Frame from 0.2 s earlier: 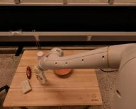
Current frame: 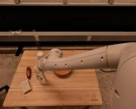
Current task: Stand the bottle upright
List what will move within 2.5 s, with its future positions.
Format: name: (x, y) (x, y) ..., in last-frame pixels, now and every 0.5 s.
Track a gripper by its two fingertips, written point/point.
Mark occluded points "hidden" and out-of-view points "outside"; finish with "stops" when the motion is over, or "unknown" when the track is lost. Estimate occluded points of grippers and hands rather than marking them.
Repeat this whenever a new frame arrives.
robot's right gripper: (36, 69)/(37, 68) (36, 69)/(37, 68) (34, 73)/(40, 64) (33, 76)/(41, 62) (33, 76)/(42, 62) (34, 76)/(42, 62)

